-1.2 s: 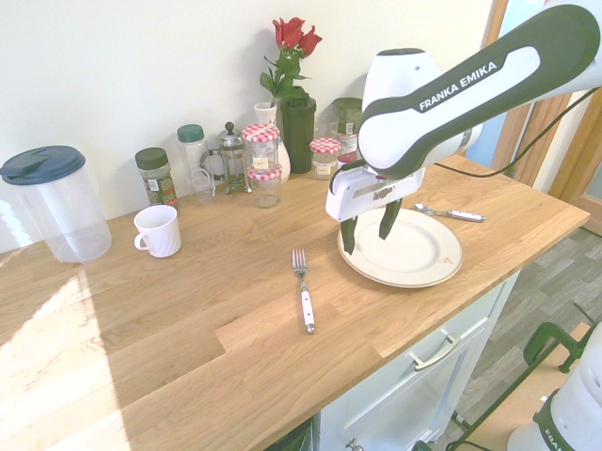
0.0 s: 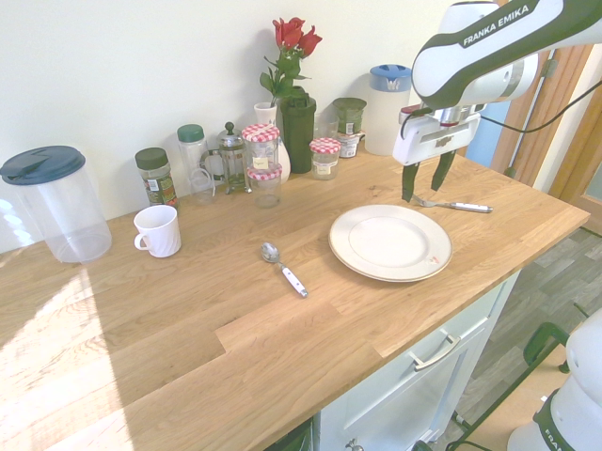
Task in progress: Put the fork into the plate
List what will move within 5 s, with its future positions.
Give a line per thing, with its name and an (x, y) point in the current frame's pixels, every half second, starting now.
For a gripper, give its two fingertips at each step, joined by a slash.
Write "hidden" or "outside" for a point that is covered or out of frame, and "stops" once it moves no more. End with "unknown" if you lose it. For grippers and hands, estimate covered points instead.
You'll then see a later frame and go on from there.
white-handled fork: (452, 205) (452, 205) (452, 205) (452, 205) (453, 205) (453, 204) (448, 201) (430, 186) (401, 190) (392, 209) (399, 231)
robot gripper: (407, 202)/(435, 191) (447, 202)/(470, 189) (461, 211)/(482, 197) (462, 216)/(481, 203) (464, 215)/(478, 206) (468, 215)/(476, 209) (462, 213)/(469, 209) (443, 199)/(450, 195) (415, 203)/(422, 199) (409, 224)/(416, 218) (418, 245)/(424, 240)

